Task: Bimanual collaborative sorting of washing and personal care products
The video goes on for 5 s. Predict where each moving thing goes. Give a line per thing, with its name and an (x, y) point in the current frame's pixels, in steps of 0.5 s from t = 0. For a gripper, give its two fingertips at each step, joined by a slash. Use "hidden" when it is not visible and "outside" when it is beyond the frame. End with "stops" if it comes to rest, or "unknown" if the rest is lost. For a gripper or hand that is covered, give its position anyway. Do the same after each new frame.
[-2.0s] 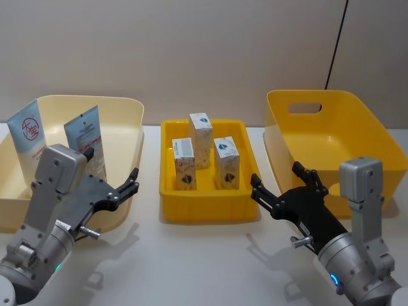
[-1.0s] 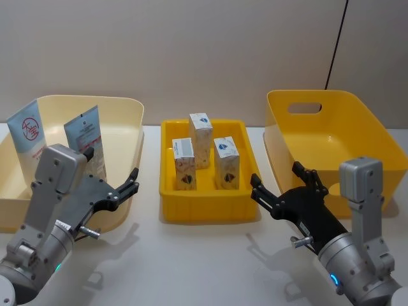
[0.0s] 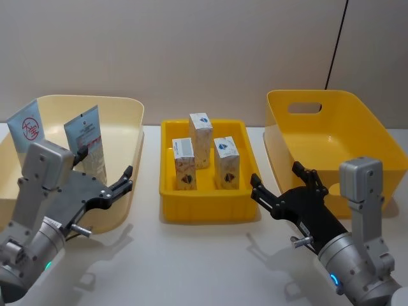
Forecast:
blue and white cleanser tube: (88, 148) (88, 148) (88, 148) (88, 148) (88, 148) (88, 148) (88, 147) (88, 147) (88, 147) (89, 149) (85, 133)
left gripper: (84, 150)/(129, 170) (61, 146)/(108, 163) (43, 147)/(91, 161) (45, 148)/(90, 159) (54, 148)/(97, 157) (63, 147)/(103, 155) (68, 145)/(104, 152) (73, 143)/(106, 150) (78, 143)/(103, 148) (84, 142)/(99, 147) (80, 125)/(96, 130)

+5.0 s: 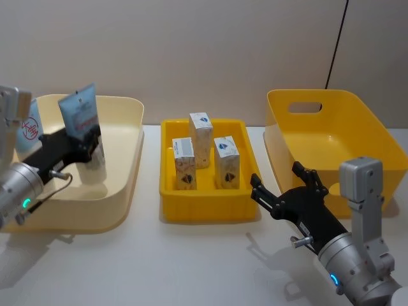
blue and white cleanser tube: (85, 133) (83, 91) (117, 78) (168, 98) (205, 124) (215, 133) (219, 136) stops
left gripper: (80, 125)/(96, 130) (78, 84)/(96, 89) (113, 73)/(131, 79) (167, 91)/(183, 98) (206, 117)/(220, 124) (218, 126)/(231, 133) (222, 128)/(235, 136) stops
right gripper: (255, 178)/(296, 167) (255, 178)/(296, 167) (255, 178)/(296, 167) (255, 178)/(296, 167) (255, 178)/(296, 167) (252, 179)/(292, 165) (258, 193)/(293, 173) (266, 202)/(297, 176) (252, 198)/(284, 170) (228, 196)/(262, 168) (208, 187)/(242, 159)

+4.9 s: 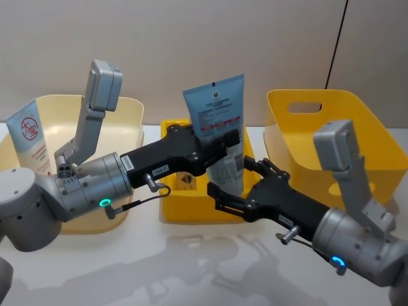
blue and white cleanser tube: (219, 136) (219, 136) (219, 136) (219, 135) (219, 135) (230, 132) (241, 129) (277, 115) (322, 101) (355, 99) (361, 104)
left gripper: (222, 129)/(237, 136) (222, 128)/(237, 136) (221, 127)/(235, 135) (221, 126)/(235, 135) (220, 123)/(242, 141) (218, 121)/(243, 143) (217, 118)/(245, 146) stops
right gripper: (211, 189)/(245, 162) (194, 175)/(229, 149) (187, 166)/(221, 141) (188, 163)/(216, 142) (191, 159)/(214, 143) (200, 152)/(224, 139) (209, 145)/(234, 135) (243, 128)/(269, 122) (288, 112)/(314, 109) (324, 107)/(351, 106) (336, 111)/(360, 110)

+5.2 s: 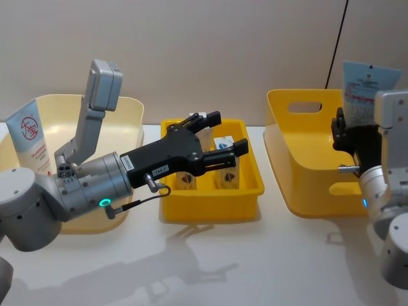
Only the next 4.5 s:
blue and white cleanser tube: (364, 106) (356, 113) (351, 119) (346, 141) (342, 145) (345, 148) stops
left gripper: (217, 118)/(245, 147) (217, 118)/(245, 147) (217, 118)/(245, 147) (217, 118)/(245, 147) (217, 118)/(245, 147) (217, 118)/(245, 147) (210, 121)/(239, 149) (199, 126)/(229, 153) (171, 136)/(206, 161) (140, 143)/(178, 167)
right gripper: (340, 113)/(364, 112) (335, 120)/(359, 120) (329, 127)/(354, 126) (321, 129)/(362, 127) (320, 127)/(366, 125) (322, 114)/(369, 112) (314, 112)/(362, 110) (299, 123)/(347, 118) (269, 159)/(313, 150) (256, 177)/(297, 166)

